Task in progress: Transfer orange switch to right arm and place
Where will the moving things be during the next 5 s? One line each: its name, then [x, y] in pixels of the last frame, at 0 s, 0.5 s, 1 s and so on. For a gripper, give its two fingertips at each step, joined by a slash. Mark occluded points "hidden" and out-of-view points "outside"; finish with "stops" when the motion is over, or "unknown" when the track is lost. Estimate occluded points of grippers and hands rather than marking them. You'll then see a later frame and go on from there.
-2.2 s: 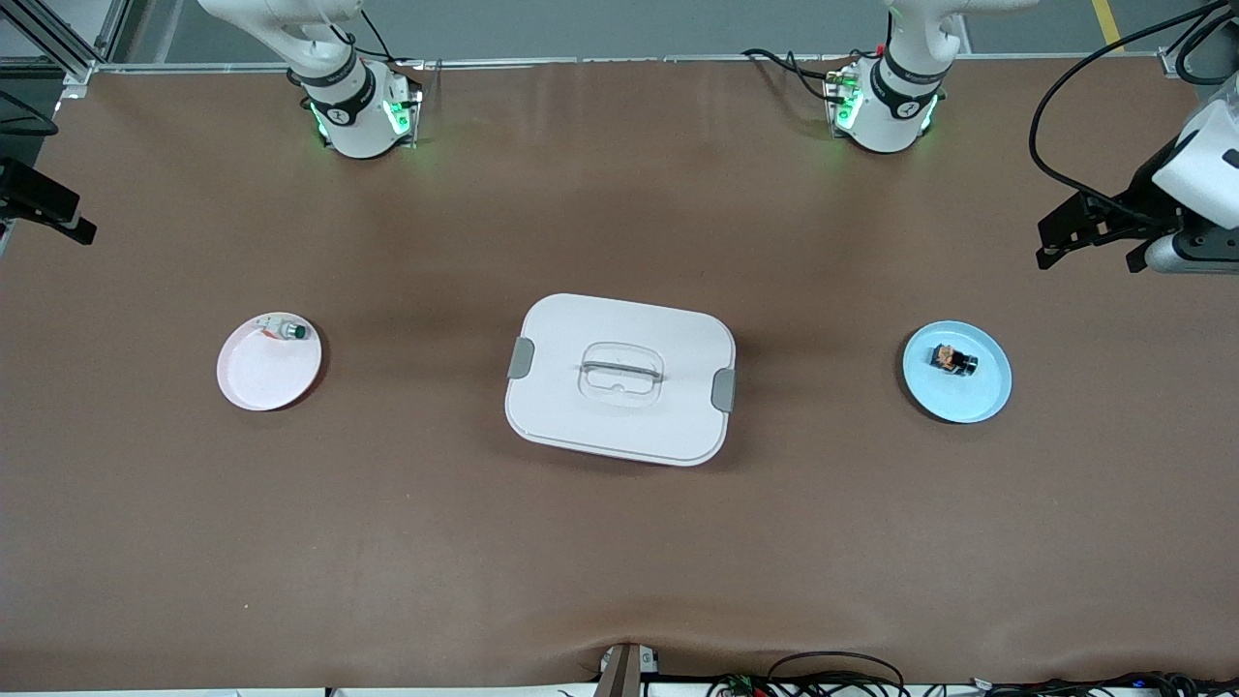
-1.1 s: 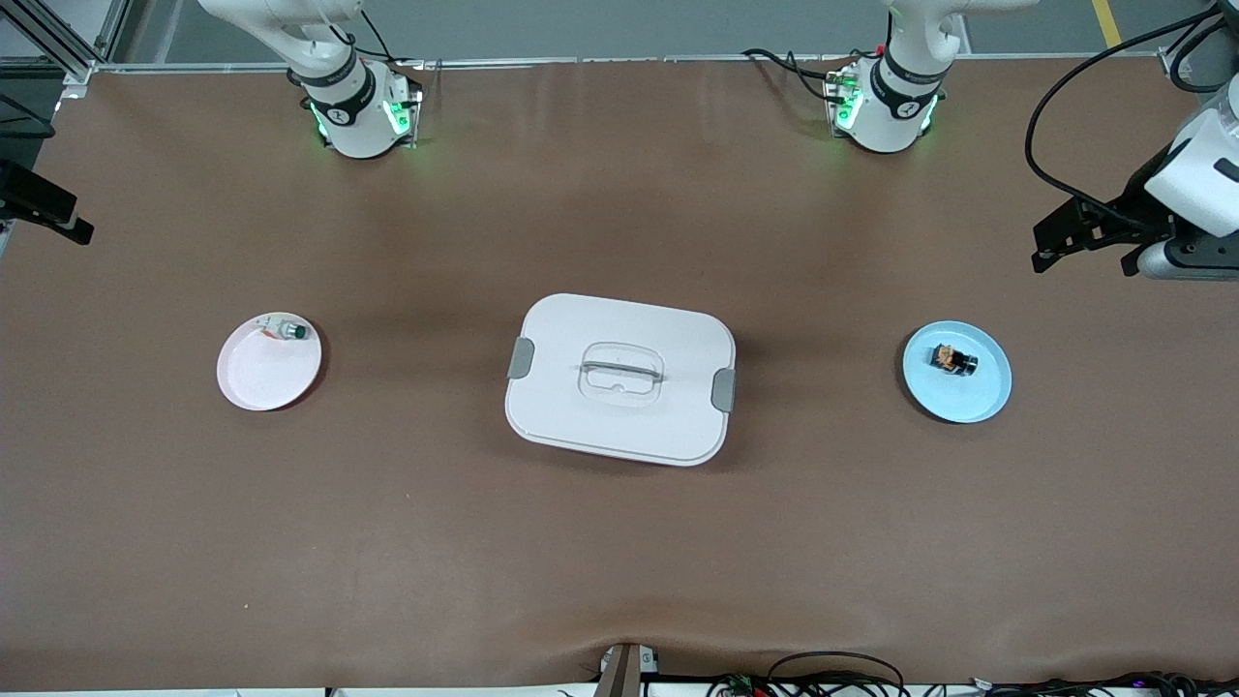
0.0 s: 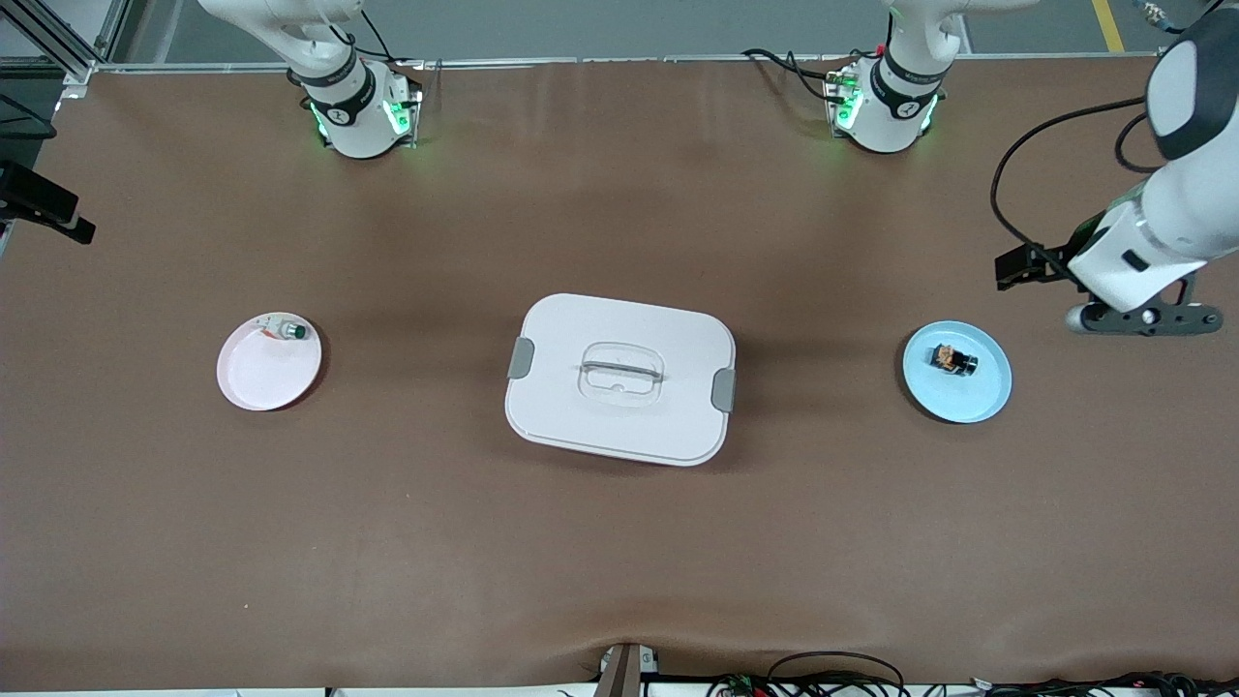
robot's left gripper: [1003, 283]/[1077, 284] [969, 310]/[1033, 317] [940, 325]/[999, 333] [944, 339]/[999, 353] [944, 351]/[997, 367] [944, 354]/[995, 370] [937, 352]/[987, 369] [938, 351]/[988, 369] [934, 352]/[983, 370] stops

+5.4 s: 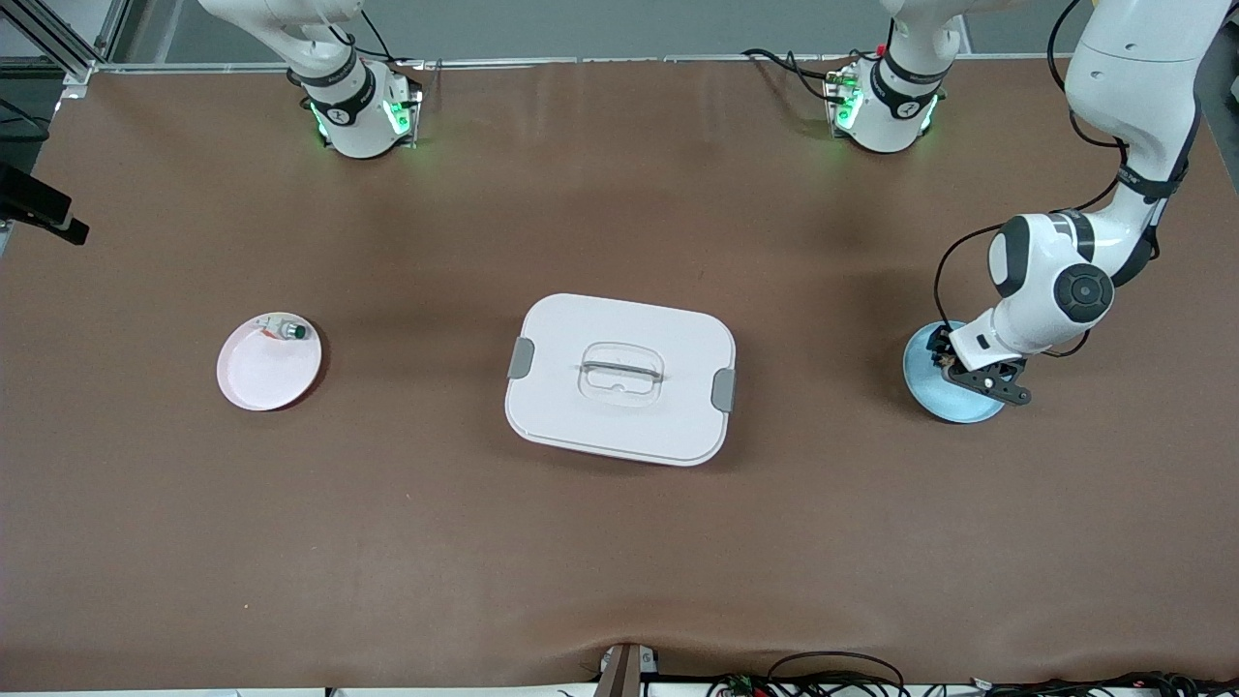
orange and black switch: [954, 360] [972, 347] [1010, 318] [1003, 296] [954, 281] [855, 221] [750, 208] [672, 215] [595, 222] [518, 230] [493, 216]
robot's left gripper: [937, 356]/[974, 369] [963, 347]/[1001, 359] [997, 312]/[1040, 324] [1000, 299]/[1045, 304] [944, 282]/[983, 270] [846, 228]/[880, 206] [742, 216]/[770, 185] [632, 222]/[648, 180] [547, 250]/[561, 209] [510, 244]/[524, 204] [485, 230]/[501, 192]
robot's right gripper: outside/[81, 236] outside/[82, 236] outside/[81, 236] outside/[81, 237] [5, 234]/[85, 237] outside/[77, 238] [63, 265]/[129, 256] [146, 277]/[192, 260] [223, 247]/[262, 215] [315, 233]/[351, 201] [401, 233]/[434, 201]

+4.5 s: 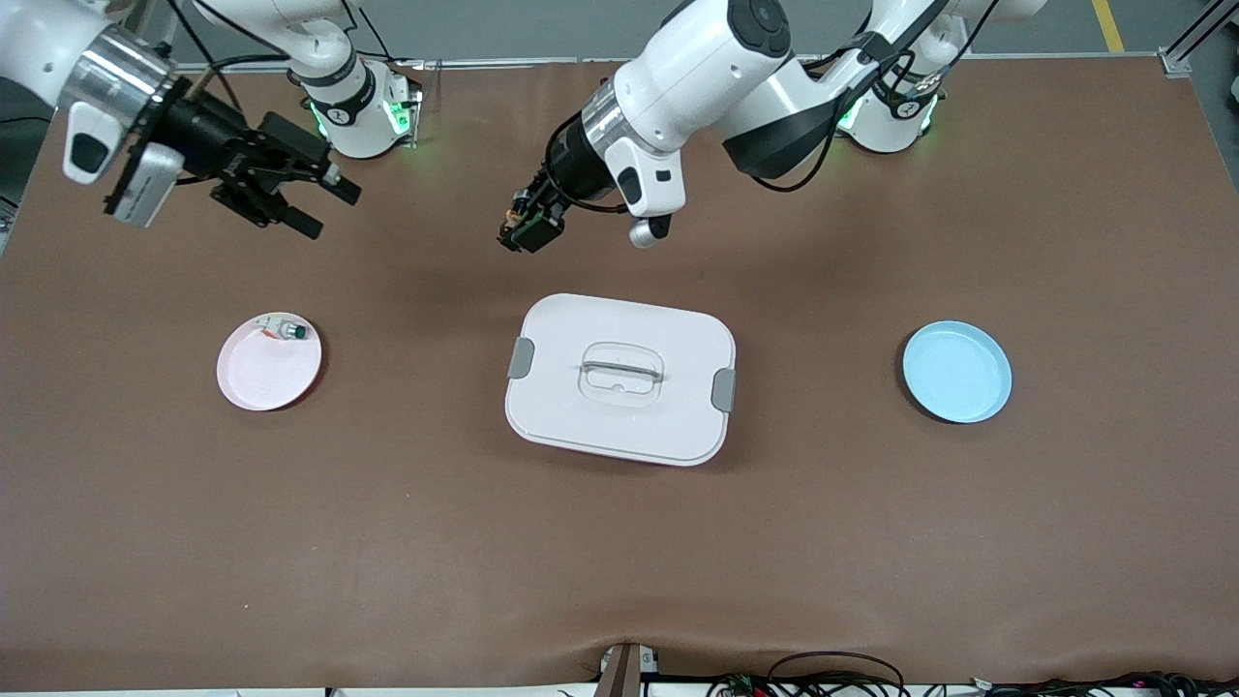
orange and black switch: [513, 230] [492, 215] [480, 204] stops
robot's left gripper: [507, 244]/[522, 204] [484, 229]/[500, 191] [469, 212]/[486, 176] stops
robot's right gripper: [320, 232]/[356, 200] [404, 233]/[438, 201] [439, 228]/[475, 199] [468, 211]/[504, 184] [472, 208]/[509, 182] [465, 213]/[500, 187] [462, 219]/[490, 197] [460, 220]/[488, 198] [465, 222]/[491, 202] [478, 218]/[491, 207] [478, 218]/[492, 207]

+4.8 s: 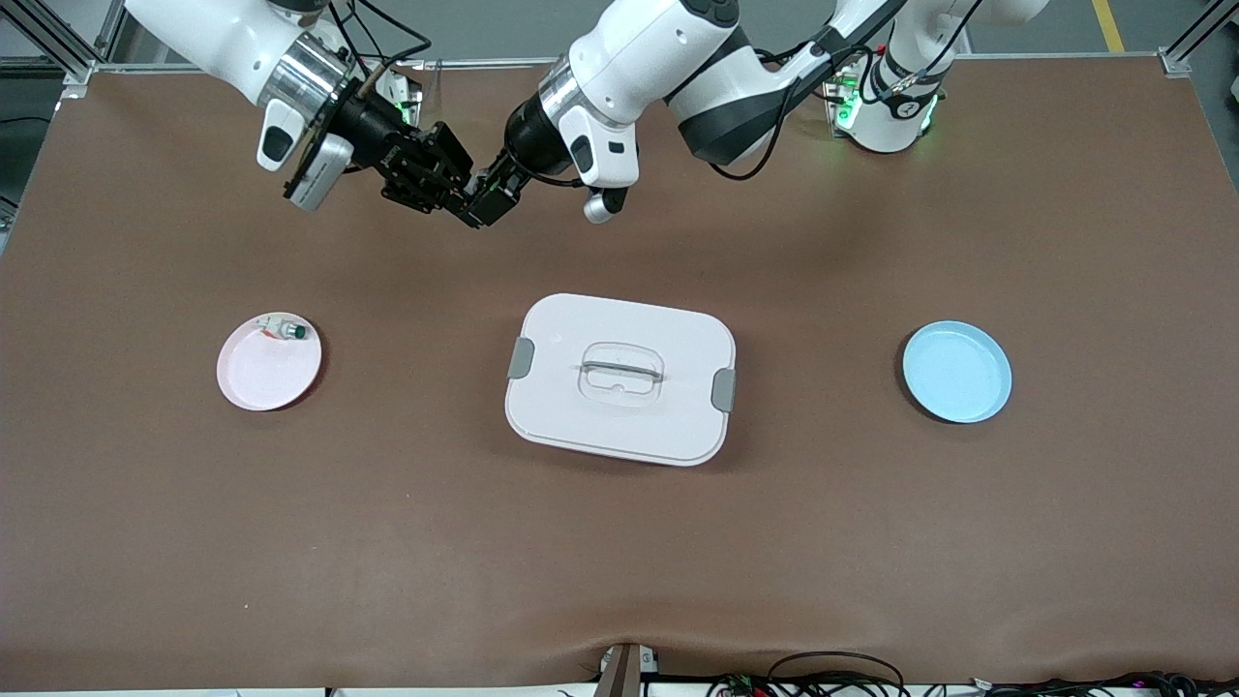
orange and black switch: [470, 205] [470, 207] [472, 213] [466, 241] [384, 281] [307, 302] [252, 315] [239, 329] [242, 351] [250, 369] [254, 370]
robot's left gripper: [465, 219]/[483, 184] [464, 221]/[488, 178] [467, 226]/[491, 179] [497, 242]/[518, 193] [556, 260]/[574, 206] [662, 270]/[685, 221] [786, 261]/[833, 223] [847, 252]/[912, 241] [927, 272]/[994, 267] [995, 300]/[1062, 291] [1010, 303]/[1077, 293]
robot's right gripper: [478, 218]/[491, 207] [479, 218]/[492, 208] [482, 224]/[495, 213] [469, 252]/[485, 238] [376, 300]/[390, 284] [301, 313]/[315, 295] [246, 324]/[256, 306] [234, 338]/[242, 320] [241, 361]/[247, 344] [249, 380]/[255, 363] [260, 384]/[265, 368]

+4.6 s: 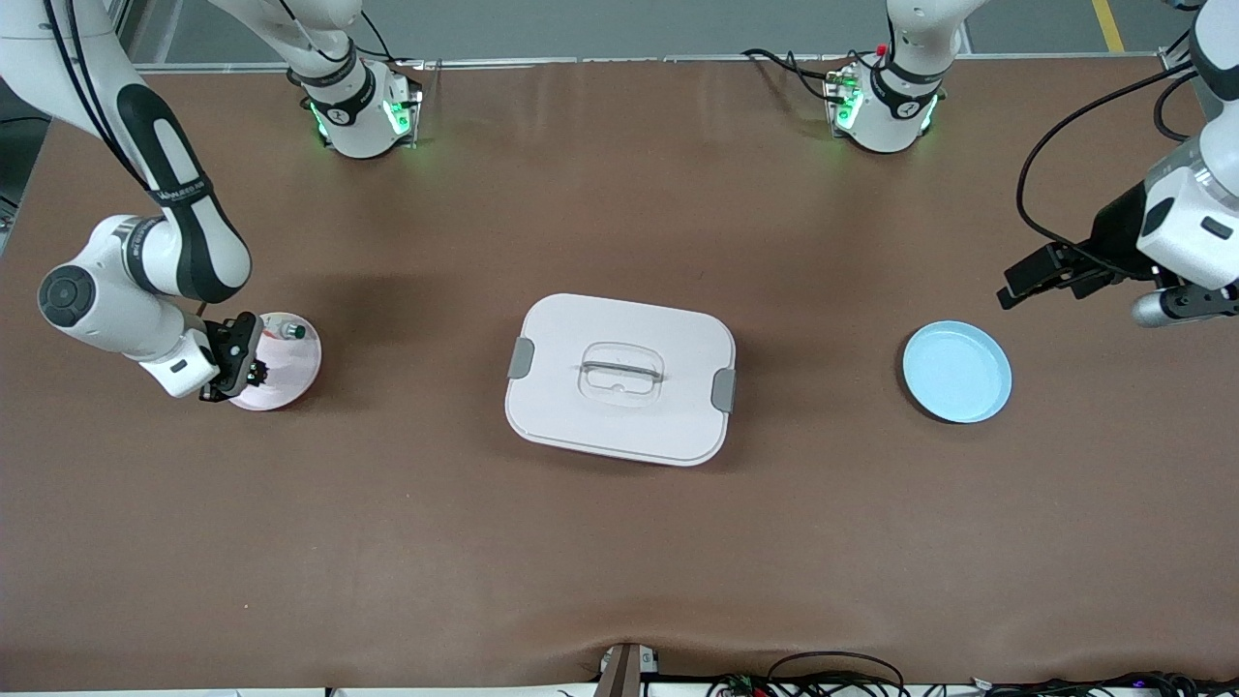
robot's left gripper: [1004, 302]/[1071, 292] [1010, 304]/[1077, 293] [1002, 307]/[1071, 297] [995, 309]/[1064, 299] [998, 310]/[1067, 300] [1017, 307]/[1090, 304] [1042, 272]/[1118, 270] [1036, 247]/[1112, 245] [1041, 250]/[1118, 249] stops
robot's right gripper: [251, 383]/[257, 366] [260, 384]/[265, 367] [249, 376]/[257, 360] [251, 369]/[258, 353] [260, 369]/[266, 353] [267, 376]/[273, 360] [270, 380]/[277, 363] [261, 393]/[278, 348] [254, 388]/[276, 342] [250, 360]/[286, 320] [212, 344]/[259, 307]

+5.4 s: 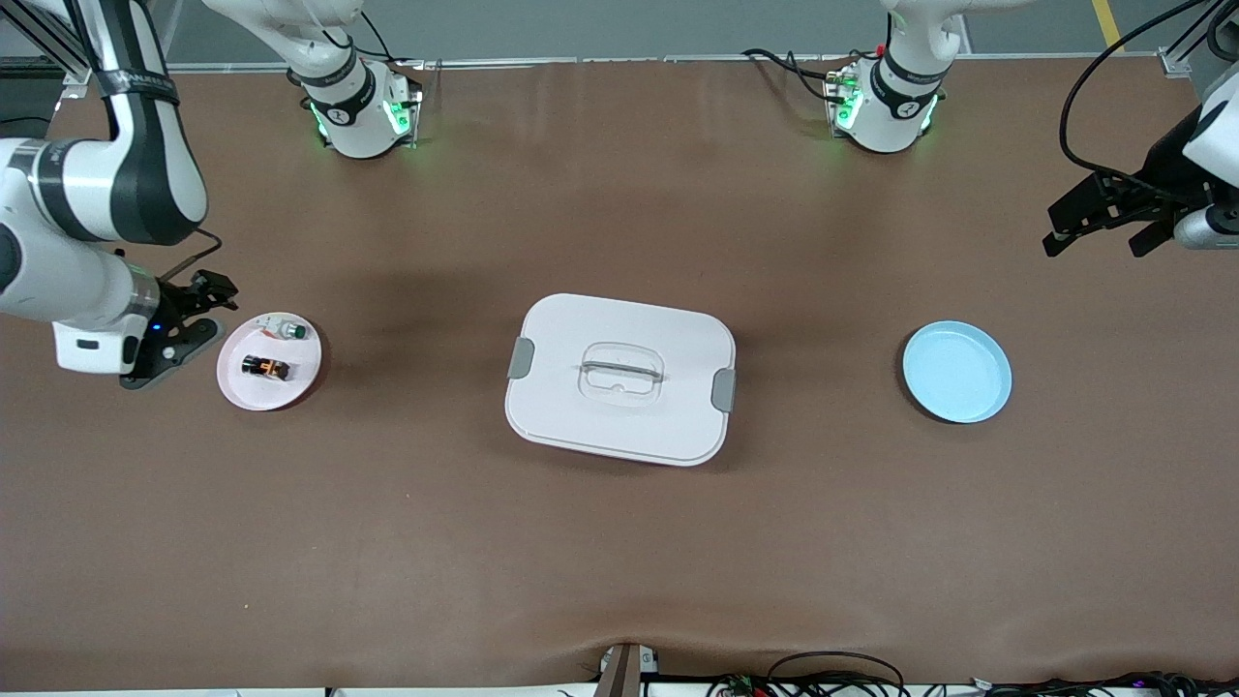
robot's right gripper: [176, 342]/[229, 305] [124, 337]/[186, 300] outside/[81, 284] [21, 299]/[101, 283] [14, 291]/[93, 276] [16, 284]/[97, 271] [28, 282]/[109, 269] [34, 275]/[115, 271] [29, 262]/[111, 258] [49, 254]/[130, 248] [38, 262]/[122, 255]

